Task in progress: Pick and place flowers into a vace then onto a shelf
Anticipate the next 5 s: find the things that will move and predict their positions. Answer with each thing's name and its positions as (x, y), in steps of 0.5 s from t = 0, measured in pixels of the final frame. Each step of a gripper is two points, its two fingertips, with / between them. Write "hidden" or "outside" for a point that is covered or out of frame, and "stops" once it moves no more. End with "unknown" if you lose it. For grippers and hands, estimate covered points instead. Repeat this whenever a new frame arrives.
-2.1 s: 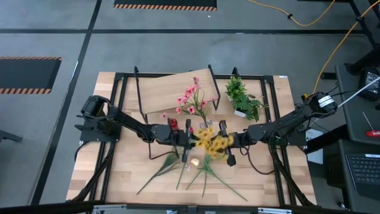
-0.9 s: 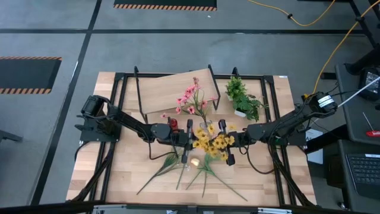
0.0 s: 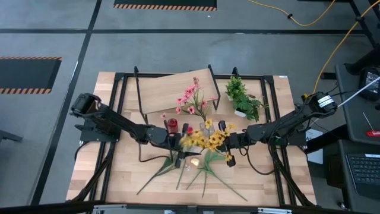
yellow flower bunch: (207, 141) (213, 133) (217, 121) (216, 113) (215, 111) stops
robot's left gripper: (202, 146)/(201, 154) (186, 143)/(186, 147) (175, 135)/(175, 135) stops
robot's right gripper: (206, 146)/(206, 146) (213, 141)/(213, 141) (213, 125)/(213, 125) (212, 117)/(212, 117) (213, 116)/(213, 116) (208, 120)/(209, 120) (208, 120)/(208, 120) (209, 123)/(209, 117) (217, 120)/(218, 113) (222, 123)/(223, 117) (227, 126)/(228, 123)

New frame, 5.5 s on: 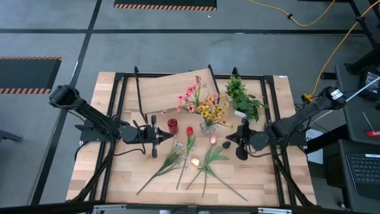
robot's left gripper: (174, 135)/(174, 136) (173, 142)/(173, 142) (172, 147)/(172, 147) stops
robot's right gripper: (226, 138)/(226, 138) (221, 160)/(221, 160) (223, 173)/(223, 173) (221, 174)/(221, 173) (221, 174)/(221, 173) (220, 174)/(221, 172) (216, 175)/(219, 168) (215, 180)/(217, 171) (214, 182)/(217, 174) (215, 181)/(217, 174) (216, 179)/(217, 174)

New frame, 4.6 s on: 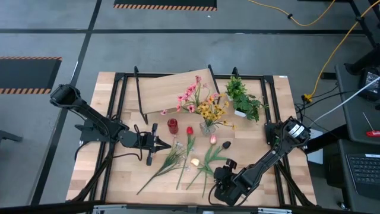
cream tulip: (214, 175) (214, 175) (213, 173) (211, 162) (209, 157) (207, 152) (206, 145) (203, 137) (201, 128) (199, 124) (196, 125)
robot's left gripper: (171, 147)/(171, 147) (171, 147)/(171, 147) (171, 147)/(171, 147) (171, 147)/(171, 147) (171, 147)/(171, 147) (172, 143)/(172, 143) (173, 137)/(173, 137) stops
robot's right gripper: (215, 181)/(218, 174) (216, 178)/(217, 175) (218, 175)/(218, 175) (217, 164)/(217, 164) (211, 160)/(211, 160) (210, 154)/(210, 154) (206, 145)/(206, 145) (202, 136)/(202, 136) (197, 127)/(197, 127) (197, 122)/(197, 122) (196, 124)/(196, 124)

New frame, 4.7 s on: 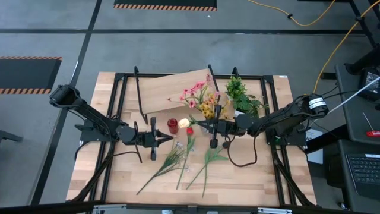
cream tulip: (198, 124) (196, 125) (195, 124) (196, 122) (200, 123) (205, 123) (206, 124) (206, 125) (209, 125) (211, 125) (214, 127)
pink flower bunch: (197, 97) (196, 97) (196, 99) (194, 102) (193, 103) (192, 104) (191, 105) stops
robot's right gripper: (196, 123)/(196, 123) (196, 124)/(196, 124) (196, 124)/(196, 123) (198, 120)/(198, 120) (198, 121)/(198, 120) (198, 122)/(198, 119) (198, 124)/(199, 119) (197, 125)/(199, 120) (202, 126)/(203, 121) (209, 125)/(211, 120) (214, 128)/(216, 123)

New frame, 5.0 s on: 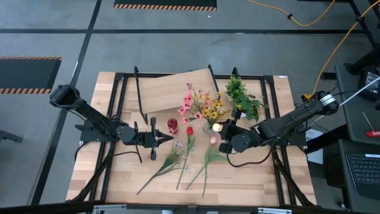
robot's left gripper: (174, 138)/(174, 138) (173, 139)/(173, 139) (169, 150)/(169, 150) (164, 162)/(164, 162) (161, 165)/(161, 168) (158, 163)/(160, 170) (158, 167)/(160, 174) (160, 167)/(162, 174) (160, 167)/(162, 172) (161, 170)/(161, 170) (158, 166)/(158, 166)
robot's right gripper: (214, 128)/(216, 123) (223, 137)/(224, 132) (221, 152)/(221, 151) stops

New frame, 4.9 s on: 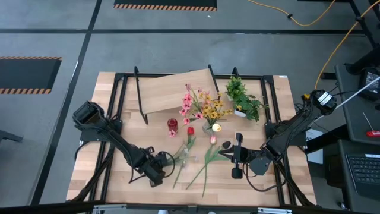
white flower bunch: (169, 162) (169, 153) (168, 152) (167, 156) (153, 146) (158, 125) (161, 109) (157, 105) (154, 102) (155, 104) (159, 108)
robot's left gripper: (159, 168)/(159, 168) (155, 159)/(155, 159) (155, 155)/(155, 155) (160, 158)/(160, 159) (158, 148)/(158, 148) (168, 123)/(168, 123) (176, 114)/(176, 114) (166, 112)/(166, 112) (166, 110)/(166, 110) (167, 113)/(168, 113) (171, 116)/(171, 117)
robot's right gripper: (219, 153)/(219, 153) (219, 154)/(219, 153) (219, 154)/(219, 153) (219, 154)/(219, 153) (219, 154)/(219, 153) (216, 152)/(217, 151) (216, 151)/(216, 150) (216, 151)/(216, 150) (214, 146)/(214, 145) (213, 141)/(213, 141) (213, 142)/(213, 141)

